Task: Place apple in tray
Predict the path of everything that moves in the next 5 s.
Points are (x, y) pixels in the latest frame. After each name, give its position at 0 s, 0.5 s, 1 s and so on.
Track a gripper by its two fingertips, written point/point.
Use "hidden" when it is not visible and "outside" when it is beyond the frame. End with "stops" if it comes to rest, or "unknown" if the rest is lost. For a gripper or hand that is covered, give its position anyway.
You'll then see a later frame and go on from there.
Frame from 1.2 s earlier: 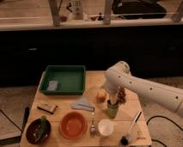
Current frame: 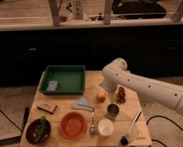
robot's right gripper: (112, 103)/(100, 88) (110, 101)/(99, 86) (109, 100)/(97, 86) (108, 100)/(97, 87) (108, 101)/(98, 88) (109, 102)/(99, 89) (109, 103)/(99, 90) (109, 103)/(100, 90) (110, 104)/(100, 90) stops

